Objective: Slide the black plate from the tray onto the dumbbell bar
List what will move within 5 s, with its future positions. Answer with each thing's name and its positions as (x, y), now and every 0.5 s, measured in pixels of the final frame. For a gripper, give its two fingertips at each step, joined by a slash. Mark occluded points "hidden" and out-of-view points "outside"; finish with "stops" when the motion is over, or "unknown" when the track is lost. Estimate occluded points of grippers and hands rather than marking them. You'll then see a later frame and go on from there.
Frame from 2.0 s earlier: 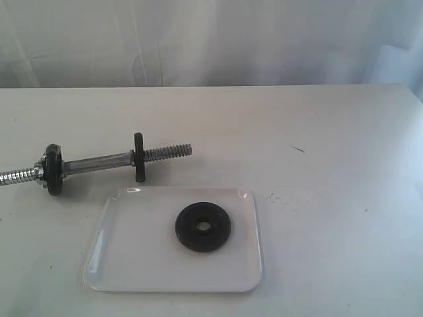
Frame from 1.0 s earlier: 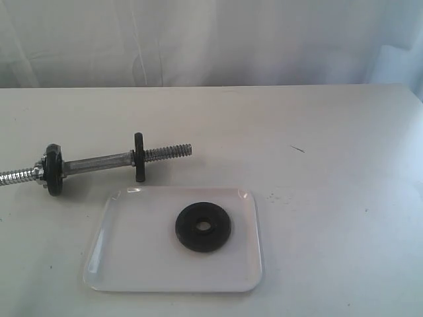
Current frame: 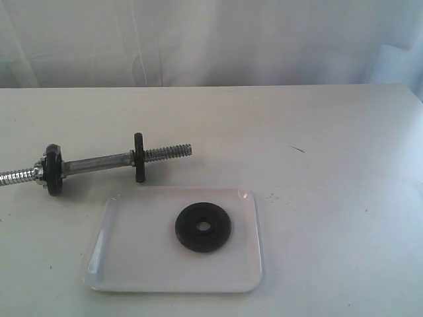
robot's left gripper: outside outside outside (22, 104)/(25, 103) (64, 126)/(75, 128) (77, 125)/(98, 131) (86, 129)/(103, 138) (91, 141)/(110, 159) (111, 148)/(125, 168) (123, 152)/(132, 174) (123, 156)/(129, 180)
robot's right gripper: outside outside outside outside (420, 102)/(420, 102) (417, 98)/(417, 98) stops

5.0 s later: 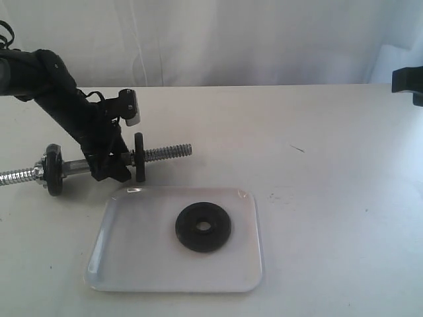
robot's left gripper: (123, 156)/(129, 180) (119, 158)/(123, 182) (122, 164)/(126, 187) (123, 168)/(126, 182) (126, 162)/(130, 182) (131, 161)/(134, 181) (132, 167)/(134, 180) (133, 167)/(135, 180) (133, 167)/(135, 180) (130, 158)/(132, 171) (130, 158)/(131, 172)
robot's right gripper: (416, 97)/(417, 97) (416, 97)/(417, 97) (416, 97)/(417, 97) (416, 97)/(417, 97) (416, 97)/(417, 97) (417, 94)/(417, 94) (417, 94)/(417, 94) (384, 108)/(384, 108) (325, 137)/(329, 137) (259, 155)/(295, 146) (223, 182)/(263, 163)

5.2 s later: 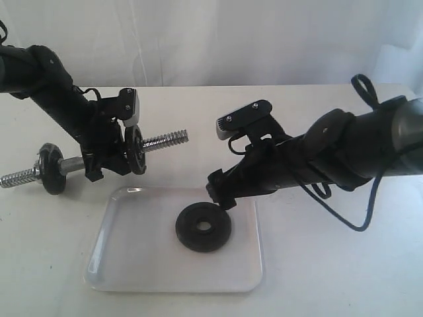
robot's right gripper: (210, 193)/(256, 170) (184, 215)/(233, 191) (175, 229)/(226, 209) (173, 242)/(222, 215) (177, 244)/(223, 213) (178, 245)/(223, 213) (181, 248)/(223, 211) (185, 248)/(223, 213) (185, 246)/(224, 213) (183, 242)/(224, 211) (183, 229)/(227, 207)

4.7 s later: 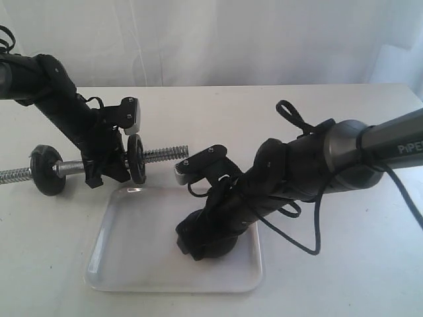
black weight plate: (210, 233) (205, 211) (204, 185) (204, 151) (204, 141) (201, 139) (196, 137) (194, 134) (188, 134) (178, 139) (169, 141)
robot's left gripper: (128, 166)/(129, 179) (128, 166)/(129, 179) (127, 159)/(128, 172) stops
robot's right gripper: (181, 247)/(223, 217) (181, 217)/(226, 200) (172, 179)/(216, 180) (178, 132)/(213, 151) (186, 122)/(213, 149) (183, 107)/(207, 139) (180, 113)/(200, 147) (180, 109)/(200, 145) (171, 112)/(192, 148) (161, 116)/(183, 154) (155, 117)/(177, 158)

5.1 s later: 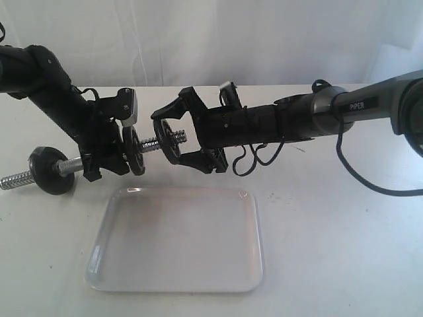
black weight plate: (167, 141) (167, 141) (167, 141) (163, 142) (152, 147) (144, 152) (146, 158) (147, 156) (148, 153) (152, 149) (152, 145)
robot's left gripper: (128, 158)/(129, 171) (128, 158)/(129, 171) (128, 158)/(129, 171) (128, 157)/(129, 170) (129, 158)/(130, 171) (129, 158)/(130, 171) (133, 166)/(134, 179) (134, 156)/(138, 176) (132, 149)/(138, 174) (128, 149)/(134, 175) (127, 145)/(134, 172)
robot's right gripper: (153, 118)/(175, 159) (153, 118)/(175, 160) (153, 118)/(175, 160) (152, 116)/(176, 160) (158, 123)/(185, 164) (196, 138)/(225, 172) (198, 144)/(226, 174) stops

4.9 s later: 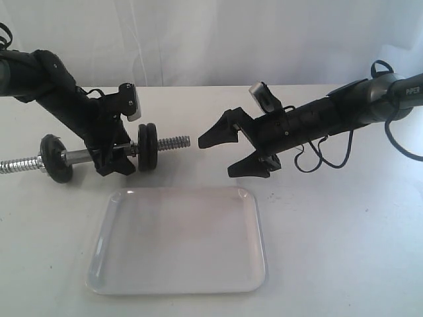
robot's left gripper: (127, 146)/(134, 173) (126, 143)/(134, 170) (123, 141)/(131, 169) (122, 139)/(131, 166) (114, 137)/(124, 165) (112, 132)/(123, 159) (109, 129)/(119, 157) (94, 116)/(103, 127) (14, 148)/(16, 149) outside outside
robot's right gripper: (198, 146)/(226, 173) (199, 146)/(226, 173) (199, 146)/(226, 173) (199, 146)/(226, 173) (199, 147)/(226, 173) (199, 147)/(226, 173) (199, 147)/(227, 174) (210, 158)/(234, 173) (293, 141)/(293, 141) (392, 144)/(392, 144) (422, 141)/(422, 141)

